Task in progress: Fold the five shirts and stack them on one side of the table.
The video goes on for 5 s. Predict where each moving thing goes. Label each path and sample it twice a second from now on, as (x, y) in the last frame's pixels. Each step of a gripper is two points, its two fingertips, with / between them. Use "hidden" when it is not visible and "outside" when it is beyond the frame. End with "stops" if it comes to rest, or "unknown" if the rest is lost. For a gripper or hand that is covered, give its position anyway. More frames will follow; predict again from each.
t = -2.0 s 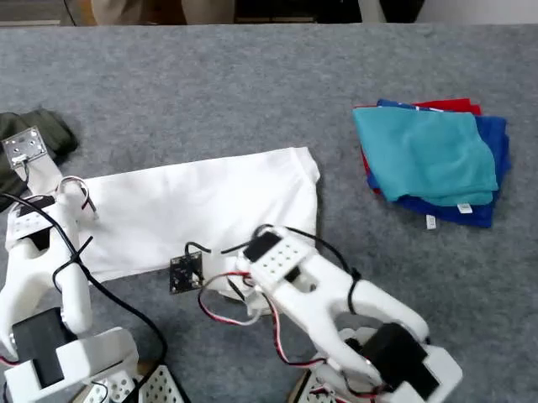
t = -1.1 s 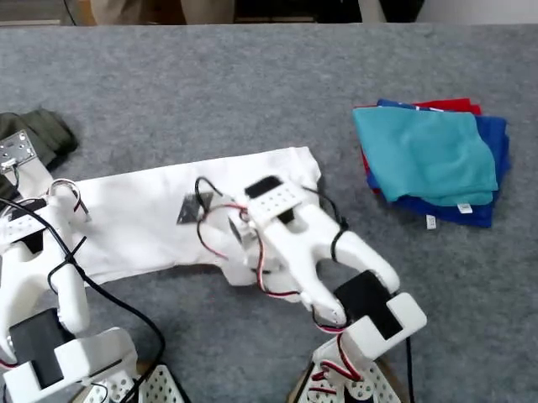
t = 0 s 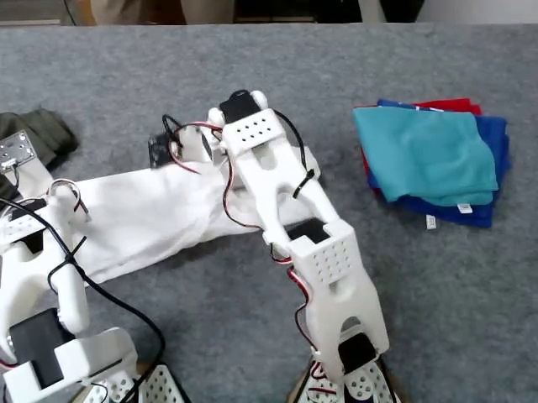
white shirt: (185, 210) (185, 210) (184, 209) (182, 207) (184, 209) (186, 211) (186, 211) (186, 211) (186, 210) (198, 207) (223, 202)
left gripper: (69, 245)/(76, 243) (69, 245)/(76, 243) (69, 245)/(76, 243) (69, 244)/(76, 243) (69, 244)/(76, 243) (69, 244)/(76, 242) (64, 242)/(76, 237) (54, 243)/(82, 229) (68, 243)/(84, 237) (102, 220)/(111, 219) (182, 195)/(190, 196)
right gripper: (241, 186)/(243, 179) (248, 185)/(250, 177) (257, 204)/(259, 195) (256, 194)/(258, 187) (251, 193)/(253, 184) (253, 220)/(256, 205) (266, 190)/(270, 174) (284, 214)/(290, 198) (292, 222)/(297, 209) (313, 216)/(317, 205) (354, 214)/(360, 207)

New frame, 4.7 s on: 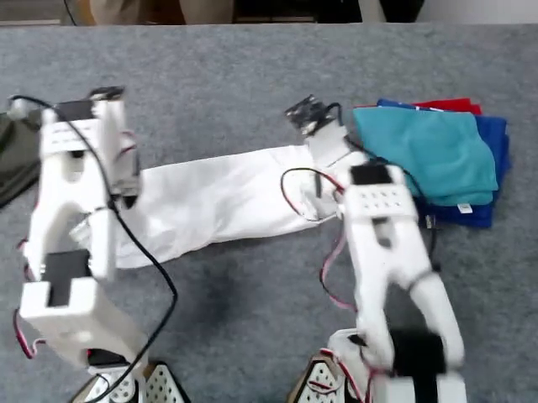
white shirt: (205, 206) (235, 200) (253, 197) (254, 199) (254, 201) (254, 201) (254, 201) (254, 201) (251, 200) stops
left gripper: (121, 207)/(129, 207) (222, 187)/(230, 188) (290, 178)/(298, 180) (255, 156)/(270, 158) (174, 134)/(196, 135) (143, 175)/(162, 175) (111, 216)/(127, 215) (126, 212)/(140, 211) (174, 175)/(185, 175) (185, 171)/(193, 171) (169, 175)/(178, 174)
right gripper: (324, 216)/(328, 205) (375, 213)/(381, 209) (405, 212)/(414, 211) (386, 211)/(393, 207) (352, 214)/(357, 203) (341, 223)/(343, 207) (330, 233)/(329, 212) (320, 236)/(318, 209) (309, 231)/(308, 206) (301, 222)/(300, 200) (305, 223)/(304, 200)

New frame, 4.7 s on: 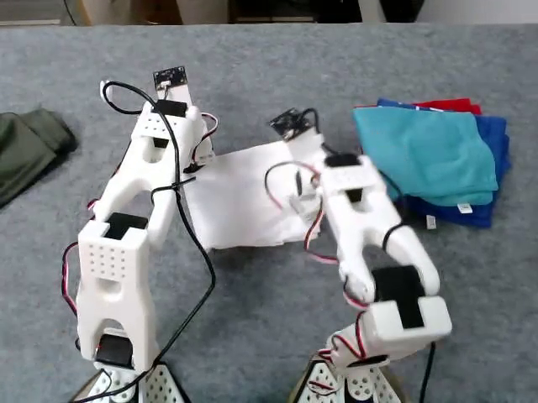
white shirt: (249, 196) (249, 198) (249, 199) (249, 199) (249, 199) (248, 198) (262, 180) (360, 109) (429, 134) (441, 137) (434, 142)
left gripper: (186, 172)/(194, 171) (158, 177)/(167, 177) (130, 183)/(140, 182) (111, 238)/(121, 236) (105, 282)/(114, 279) (104, 287)/(113, 285) stops
right gripper: (299, 217)/(298, 196) (309, 227)/(307, 203) (318, 238)/(316, 209) (300, 229)/(302, 205) (282, 219)/(285, 200) (278, 212)/(279, 205) (294, 181)/(295, 173) (361, 107)/(363, 100) (475, 141)/(477, 133) (493, 145)/(494, 138) (472, 149)/(473, 140)

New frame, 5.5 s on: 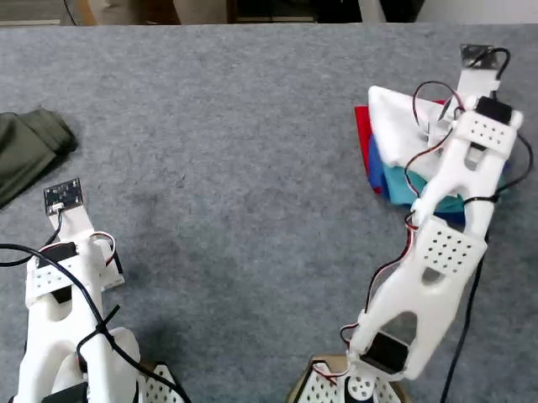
olive green printed shirt: (29, 149) (29, 149) (29, 149) (29, 149) (29, 149) (29, 147) (32, 149) (46, 188) (64, 224) stops
left gripper: (104, 287)/(113, 285) (104, 287)/(113, 285) (104, 287)/(113, 285) (72, 274)/(89, 262) outside (0, 191)/(17, 178) (8, 178)/(15, 174) (73, 236)/(83, 233) (94, 274)/(105, 272) outside outside
right gripper: (430, 144)/(432, 134) (455, 113)/(458, 97) (464, 149)/(467, 137) (485, 111)/(488, 97) (423, 94)/(425, 81) (377, 101)/(380, 88) (350, 102)/(351, 90) (252, 121)/(253, 109) (166, 174)/(168, 162) (123, 222)/(127, 210) (117, 256)/(123, 243)

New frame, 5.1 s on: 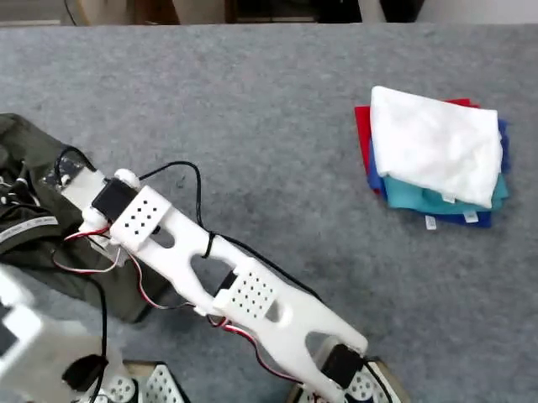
olive green printed shirt: (64, 225) (64, 225) (58, 229) (50, 250) (48, 256) stops
right gripper: (115, 263)/(122, 249) (134, 232)/(139, 218) (125, 223)/(129, 210) (107, 233)/(112, 220) (104, 260)/(112, 243) (104, 290)/(116, 269) (103, 312)/(141, 277) (103, 312)/(140, 278) (92, 306)/(132, 271) (104, 314)/(138, 280) (107, 311)/(121, 296)

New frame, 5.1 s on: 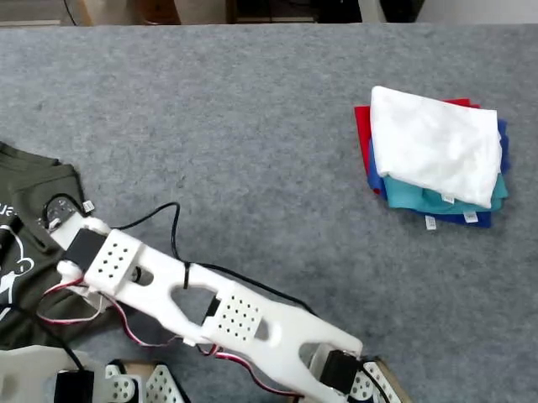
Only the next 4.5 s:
olive green printed shirt: (48, 257) (51, 243) (67, 253) (70, 256) (69, 257) (70, 258) (71, 259) (71, 259) (72, 256) (75, 249)
left gripper: outside outside (0, 183)/(19, 165) (1, 193)/(19, 178) (2, 207)/(19, 195) (23, 188)/(43, 174) (31, 172)/(54, 158) (29, 171)/(49, 160) (50, 173)/(61, 167) (82, 154)/(91, 150)
right gripper: (107, 310)/(117, 300) (134, 245)/(141, 238) (206, 255)/(212, 248) (220, 257)/(225, 250) (217, 251)/(222, 244) stops

